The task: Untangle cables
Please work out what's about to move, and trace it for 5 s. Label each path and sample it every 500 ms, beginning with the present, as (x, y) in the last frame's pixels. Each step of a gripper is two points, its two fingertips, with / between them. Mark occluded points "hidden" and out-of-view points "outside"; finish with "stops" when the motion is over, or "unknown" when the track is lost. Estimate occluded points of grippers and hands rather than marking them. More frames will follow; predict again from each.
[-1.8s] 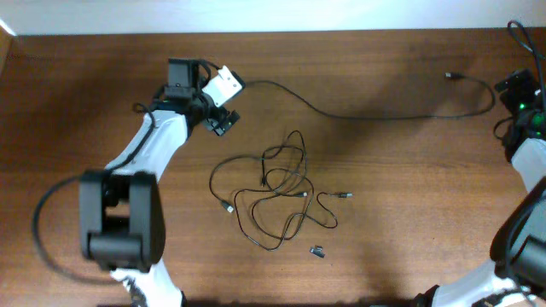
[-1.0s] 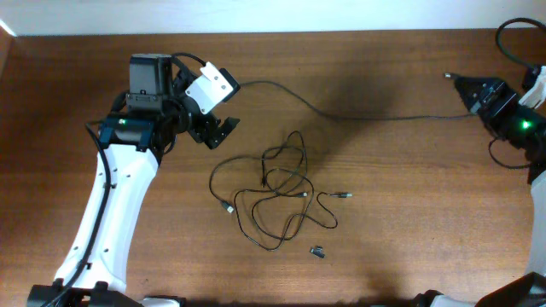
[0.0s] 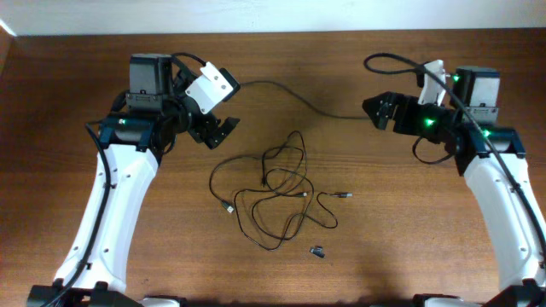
robot's right gripper: (364, 104)/(395, 110) (357, 109)/(391, 114) (358, 110)/(392, 115) (358, 113)/(392, 119) (310, 159)/(345, 158) (315, 182)/(354, 180) (313, 206)/(353, 203) (322, 214)/(342, 211) (316, 208)/(339, 204) (318, 193)/(337, 190) (323, 193)/(336, 191)

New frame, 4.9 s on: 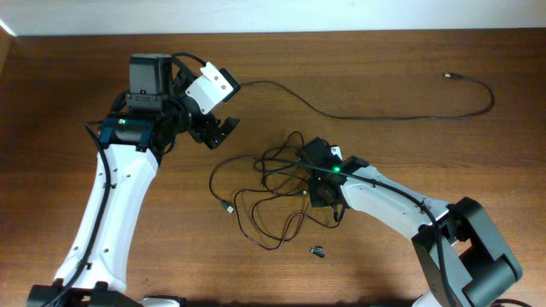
thin black cable with small plug: (292, 193) (295, 183) (299, 173) (330, 172) (379, 178) (417, 181) (412, 171) (408, 164) (407, 164) (406, 164) (409, 168)
thin black cable with USB plug: (265, 193) (269, 194) (273, 196) (288, 205) (311, 220) (330, 232) stops
robot's left gripper: (208, 87)/(237, 121) (208, 87)/(237, 121) (208, 87)/(237, 121) (208, 87)/(237, 121) (208, 87)/(237, 121) (208, 87)/(237, 121) (208, 87)/(237, 121) (270, 118)/(286, 157) (364, 179)/(363, 216) (370, 179)/(377, 214) (377, 206)/(377, 206)
robot's right gripper: (324, 193)/(335, 191) (332, 196)/(333, 196) (335, 152)/(335, 152) (435, 103)/(435, 103) (518, 87)/(518, 87) outside outside outside outside outside outside

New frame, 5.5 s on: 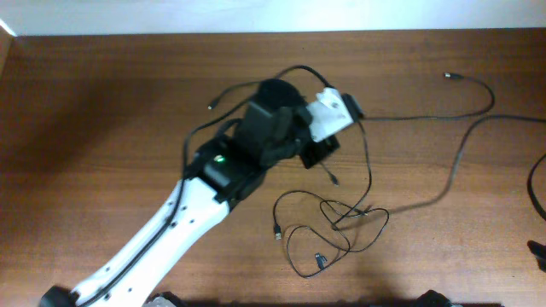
thin black cable with small plug: (414, 175) (352, 111) (298, 94) (293, 85) (324, 101) (354, 128) (360, 142) (363, 145) stops
robot's left gripper: (347, 122)/(347, 122) (189, 77)/(189, 77) (137, 80)/(137, 80) (139, 77)/(139, 77) (205, 95)/(205, 95) (229, 121)/(229, 121) (239, 131)/(239, 131) (232, 116)/(243, 149) (199, 73)/(223, 109) (189, 109)/(228, 120) (189, 115)/(228, 126)
robot's right gripper: outside outside outside (445, 11)/(445, 11) (501, 56)/(501, 56) (519, 83)/(519, 83) (503, 111)/(503, 111) (494, 120)/(531, 137) (519, 79)/outside (387, 111)/(434, 100) (323, 196)/(358, 177)

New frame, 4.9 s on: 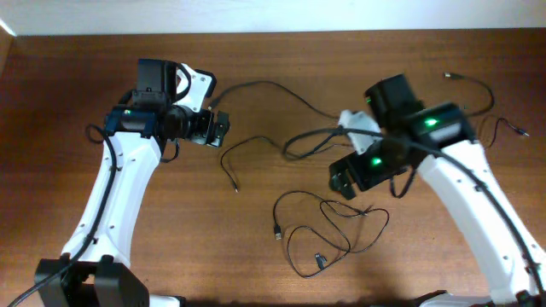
thin black cable with USB plug: (329, 228) (329, 228) (329, 228) (329, 226) (334, 200) (353, 169) (377, 160) (387, 156) (386, 155) (388, 158) (395, 160)
robot's left gripper: (189, 115)/(228, 126) (189, 116)/(228, 127) (189, 116)/(228, 127) (189, 116)/(228, 127) (189, 116)/(228, 127) (189, 114)/(228, 125) (255, 151)/(276, 182) (279, 173)/(288, 209) (295, 176)/(305, 201) (300, 190)/(300, 190) (272, 171)/(278, 182)
robot's right gripper: (332, 186)/(368, 167) (311, 220)/(339, 204) (316, 224)/(335, 214) (325, 221)/(329, 219) (323, 139)/(324, 139) (426, 54)/(426, 54) (505, 52)/(506, 52) (485, 53)/(485, 53) (485, 53)/(485, 53) (482, 56)/(482, 56) (518, 61)/(518, 61)

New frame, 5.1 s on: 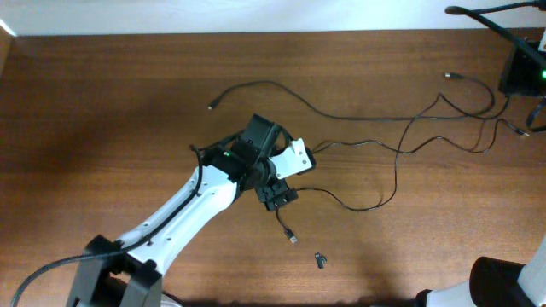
thin black cable with USB plug: (396, 160) (396, 160) (397, 160) (396, 160) (384, 160) (372, 165) (363, 181) (367, 201) (370, 201) (375, 193) (379, 194)
robot's left gripper: (276, 162)/(291, 195) (306, 181)/(313, 218) (315, 192)/(315, 192) (318, 182)/(321, 204) (288, 187)/(288, 187) (235, 186)/(235, 186) (216, 203)/(216, 203) (220, 200)/(220, 200) (222, 195)/(222, 195) (211, 182)/(226, 201) (200, 165)/(225, 197)
robot's right gripper: (515, 62)/(515, 62) (512, 64)/(513, 64) (511, 66)/(511, 66) (511, 67)/(511, 67) (511, 69)/(511, 69) outside outside outside outside outside outside

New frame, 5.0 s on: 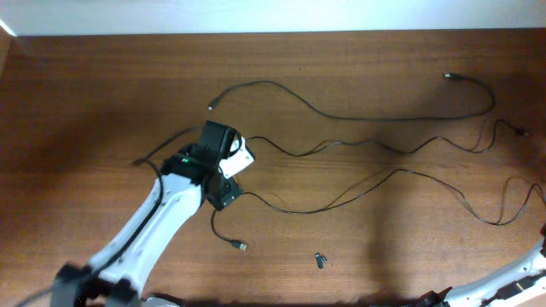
robot's left gripper: (200, 165)/(225, 197) (180, 126)/(229, 144) (174, 131)/(224, 141) (174, 131)/(224, 141) (174, 131)/(224, 141) (174, 131)/(224, 141) (163, 145)/(215, 154) (153, 160)/(201, 163) (145, 178)/(192, 177) (156, 187)/(201, 187) (155, 186)/(201, 188)
robot's right gripper: outside (534, 94)/outside (509, 102)/outside stops

